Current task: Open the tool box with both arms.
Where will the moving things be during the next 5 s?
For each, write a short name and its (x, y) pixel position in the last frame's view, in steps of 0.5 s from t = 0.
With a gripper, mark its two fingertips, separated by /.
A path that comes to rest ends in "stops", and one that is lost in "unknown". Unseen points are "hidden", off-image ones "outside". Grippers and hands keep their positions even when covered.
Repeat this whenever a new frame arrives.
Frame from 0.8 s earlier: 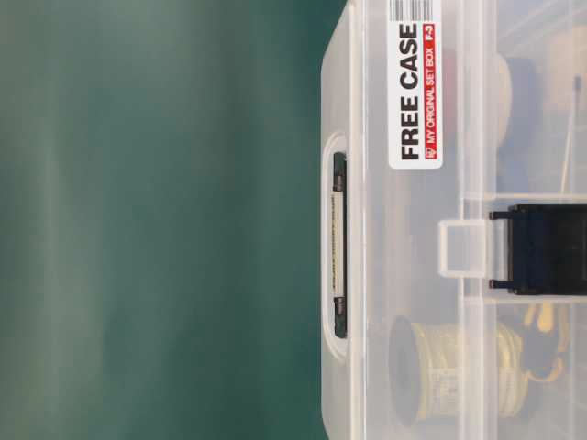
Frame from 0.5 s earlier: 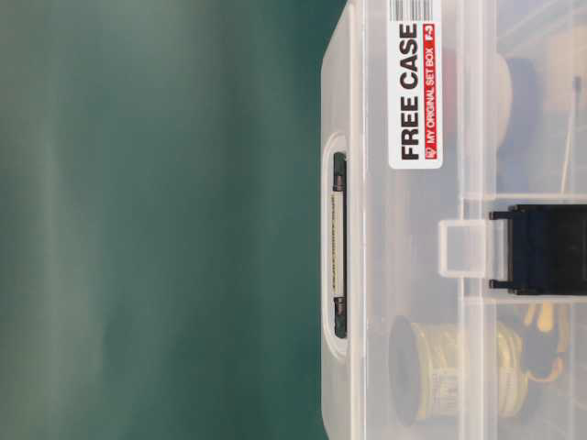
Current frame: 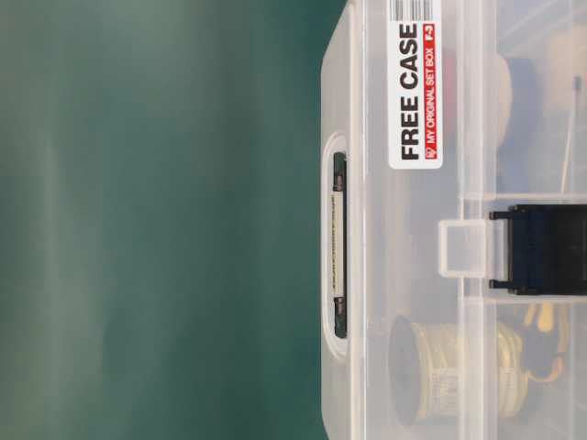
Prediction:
translucent plastic toolbox lid: (394, 231) (394, 231) (394, 231) (366, 231) (310, 233) (295, 235) (288, 237) (291, 238) (295, 239) (301, 239) (308, 239)
right gripper: outside outside outside outside outside outside (243, 28)/(254, 24) (252, 42)/(263, 39) (262, 56)/(273, 53) (272, 58)/(283, 55) (280, 45)/(292, 39)

